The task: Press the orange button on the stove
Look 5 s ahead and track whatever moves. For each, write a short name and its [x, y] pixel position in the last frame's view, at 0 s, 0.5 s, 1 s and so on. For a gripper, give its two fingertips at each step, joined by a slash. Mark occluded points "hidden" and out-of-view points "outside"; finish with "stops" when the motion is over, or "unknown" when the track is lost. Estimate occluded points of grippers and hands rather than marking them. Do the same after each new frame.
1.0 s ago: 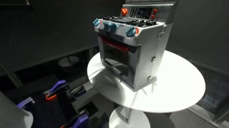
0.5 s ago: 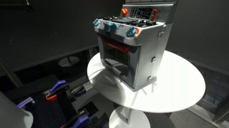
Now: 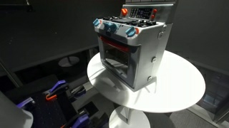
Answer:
black robot gripper: outside outside outside outside outside [149, 4]/[157, 7] [150, 7]/[158, 9] [151, 10]/[160, 12] [153, 10]/[161, 13] [152, 10]/[160, 13] [143, 6]/[152, 8]

